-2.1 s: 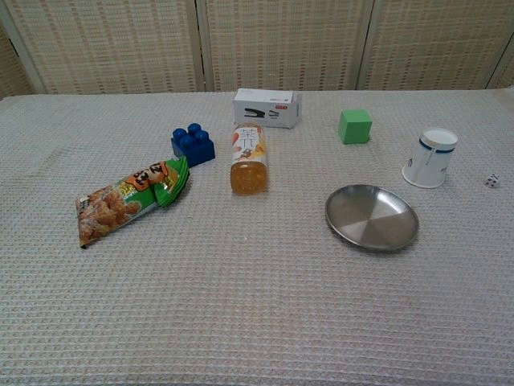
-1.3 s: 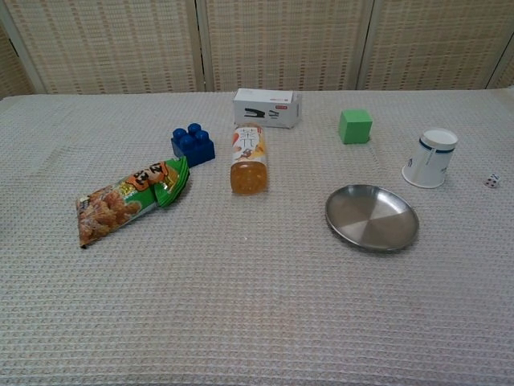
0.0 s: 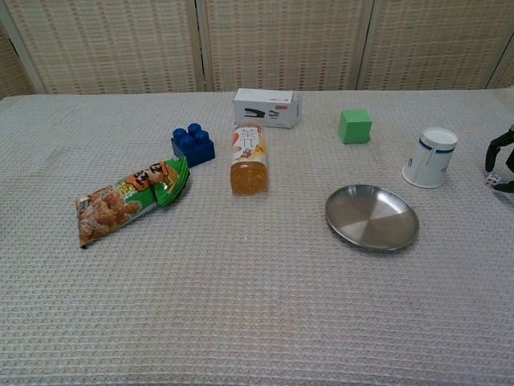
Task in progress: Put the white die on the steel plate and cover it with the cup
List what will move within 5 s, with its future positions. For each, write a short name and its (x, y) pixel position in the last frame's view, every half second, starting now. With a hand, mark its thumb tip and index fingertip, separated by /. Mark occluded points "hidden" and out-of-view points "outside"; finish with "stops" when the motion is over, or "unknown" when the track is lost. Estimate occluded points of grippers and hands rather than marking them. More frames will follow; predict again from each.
white die: (492, 181) (492, 181) (493, 181) (487, 180) (467, 178) (445, 185) (411, 196) (387, 224) (385, 232) stops
black five-fingered robot hand: (495, 187)/(489, 169) (493, 187)/(490, 170) (494, 187)/(492, 172) (488, 186)/(486, 170) (469, 186)/(465, 168) (448, 193)/(441, 174) (415, 203)/(406, 185) (422, 173)/(403, 144) (444, 137)/(435, 104) (441, 151)/(433, 120) (438, 152)/(432, 121)

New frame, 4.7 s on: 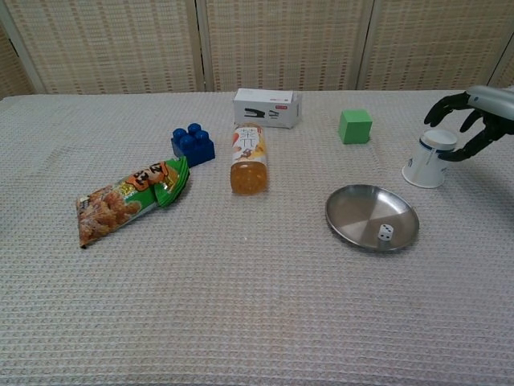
white paper cup: (430, 158) (428, 149) (396, 161) (376, 194) (375, 204) (376, 190) (369, 192) (376, 190) (379, 189) (373, 197) (384, 183)
round steel plate: (372, 217) (372, 217) (372, 217) (372, 217) (372, 217) (372, 213) (374, 209) (376, 207) (377, 205) (374, 207) (380, 201)
black five-fingered robot hand: (440, 156)/(432, 125) (437, 149)/(431, 119) (412, 159)/(399, 129) (394, 191)/(376, 160) (391, 200)/(372, 170) (390, 190)/(375, 160) (385, 193)/(371, 161) (391, 190)/(376, 160) (393, 190)/(378, 161) (389, 196)/(372, 166) (398, 184)/(384, 155)

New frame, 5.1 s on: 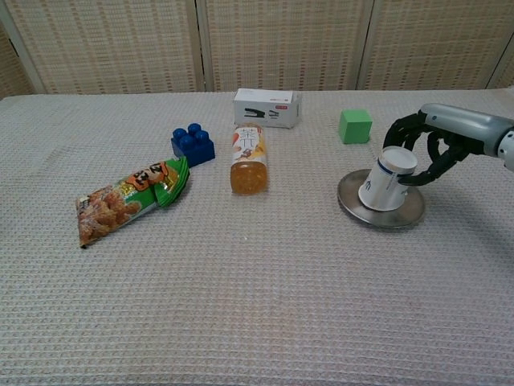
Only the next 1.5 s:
white paper cup: (387, 179) (398, 157) (472, 158) (484, 170)
black five-fingered robot hand: (400, 180)/(387, 152) (416, 158)/(399, 125) (484, 163)/(473, 129) (498, 175)/(491, 144)

